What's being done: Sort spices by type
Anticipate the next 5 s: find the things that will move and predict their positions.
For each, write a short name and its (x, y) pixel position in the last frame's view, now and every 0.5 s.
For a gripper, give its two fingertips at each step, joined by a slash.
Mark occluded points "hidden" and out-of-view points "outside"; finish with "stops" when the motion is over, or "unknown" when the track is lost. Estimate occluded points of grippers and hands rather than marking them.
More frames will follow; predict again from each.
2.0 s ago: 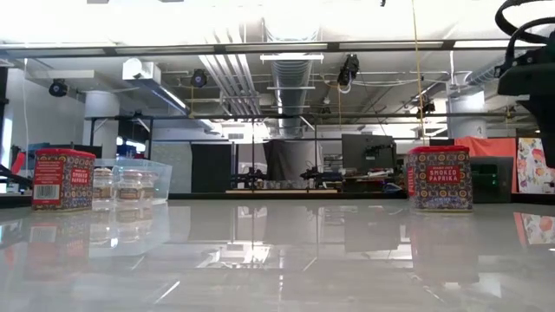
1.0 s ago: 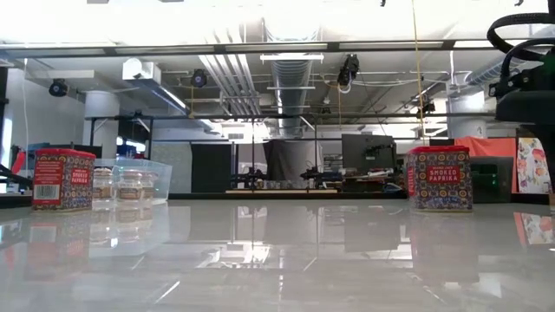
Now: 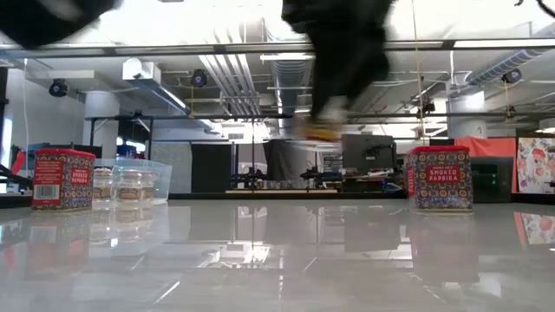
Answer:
small glass saffron jar: (320, 120) (273, 155) (226, 189) stops
robot's left gripper: outside outside outside (162, 73)/(155, 56) (215, 118)/(219, 112) (236, 108)/(234, 100) (229, 132)/(231, 121) (225, 149)/(229, 141) (230, 139)/(236, 131) (234, 172)/(234, 172) (232, 180)/(234, 182)
robot's right gripper: (318, 121)/(330, 126) (227, 188)/(243, 184) (211, 173)/(237, 171) (271, 38)/(294, 53) outside (449, 74)/(465, 101) outside/(447, 76) outside/(443, 75) (412, 0)/(434, 80) (418, 8)/(434, 80) outside/(467, 78)

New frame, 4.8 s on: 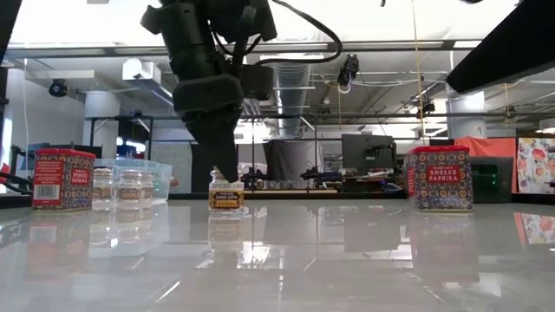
small glass saffron jar: (226, 189) (224, 189) (219, 189) (213, 188) (207, 185) (201, 183) (172, 136) (128, 115) (113, 126) (121, 140) (120, 157)
robot's left gripper: (233, 178)/(234, 181) (232, 182)/(233, 183) (225, 183)/(226, 184) (217, 184)/(218, 186) (217, 185)/(216, 185) (217, 183)/(214, 182) (186, 122)/(181, 119) (116, 111)/(113, 109) (115, 119)/(114, 117) (121, 135)/(122, 134) (117, 155)/(120, 155)
robot's right gripper: (455, 5)/(453, 82) outside/(475, 75) outside/(487, 82) outside/(495, 88) outside/(499, 91) outside/(502, 93) outside/(391, 68) (242, 85)/(280, 81) (244, 109)/(272, 97) (302, 90)/(318, 81) (354, 78)/(365, 83)

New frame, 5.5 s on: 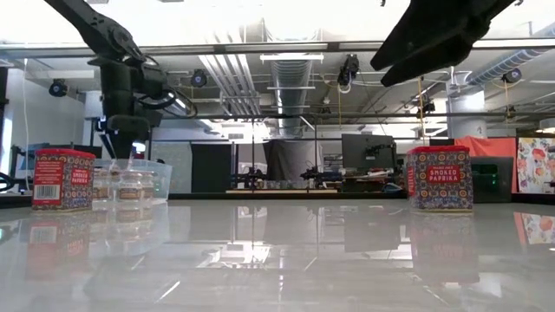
robot's left gripper: (119, 167)/(123, 168) (121, 175)/(125, 177) (118, 178)/(122, 180) (116, 179)/(119, 180) (116, 176)/(121, 178) (134, 136)/(142, 132) (117, 101)/(124, 87) (65, 105)/(73, 91) (49, 144)/(77, 135) (52, 157)/(91, 154) (51, 165)/(94, 165)
robot's right gripper: (372, 71)/(382, 84) (380, 67)/(388, 84) (375, 70)/(385, 85) (375, 68)/(386, 85) (376, 68)/(387, 86) (377, 67)/(386, 84) (369, 44)/(373, 66) (377, 30)/(379, 62) (415, 14)/(396, 63) outside/(430, 54) outside/(440, 51)

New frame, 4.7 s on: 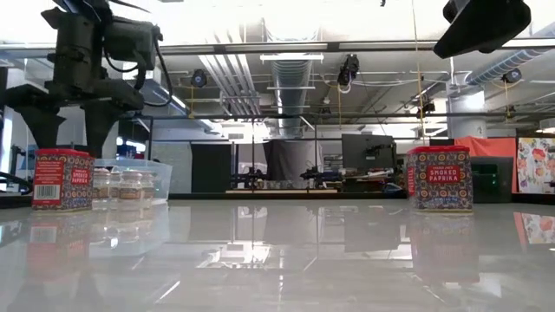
robot's left gripper: (50, 159)/(91, 157) (48, 167)/(90, 168) (47, 167)/(78, 168) (79, 122)/(104, 114) outside outside outside outside outside outside (172, 26)/outside
robot's right gripper: outside/(438, 52) outside/(441, 54) outside/(441, 54) outside/(442, 55) outside/(442, 56) outside/(452, 52) outside/(452, 53) outside/(453, 53) outside/(456, 53) outside/(465, 47) outside

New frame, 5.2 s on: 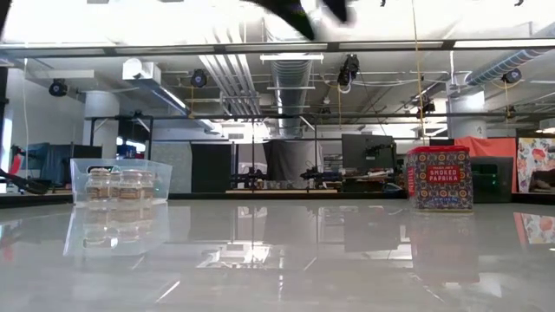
red patterned smoked paprika tin: (440, 179) (440, 179) (440, 179) (440, 179) (440, 179) (440, 179) (440, 179) (440, 178) (440, 178) (418, 149) (391, 114)
robot's left gripper: (315, 40)/(341, 24) (435, 104)/(463, 97) (441, 123)/(465, 118) (418, 121)/(441, 112) (430, 118)/(452, 109) (432, 149)/(456, 144) (436, 155)/(461, 151) (445, 166)/(468, 164) (441, 152)/(462, 148) (419, 155)/(435, 152) (407, 96)/(425, 81)
robot's right gripper: outside outside outside outside/(508, 81) (531, 13)/(493, 43) (521, 22)/(487, 46) (522, 29)/(486, 50) (522, 31)/(486, 51) (522, 36)/(487, 55) (524, 36)/(488, 55) (516, 33)/(481, 53)

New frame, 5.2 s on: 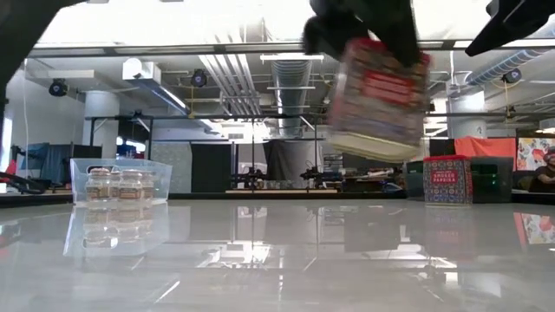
red patterned smoked paprika tin: (380, 100) (236, 5) hidden hidden hidden hidden hidden hidden hidden hidden hidden
robot's left gripper: (386, 83)/(408, 64) outside outside outside outside outside outside outside outside outside outside
robot's right gripper: (506, 31)/(470, 54) outside/(467, 27) outside/(471, 2) outside/(491, 59) outside/(490, 86) (508, 56)/(458, 84) (509, 46)/(460, 84) (517, 43)/(466, 86) (518, 40)/(466, 85) (518, 38)/(465, 84) (536, 37)/(473, 87)

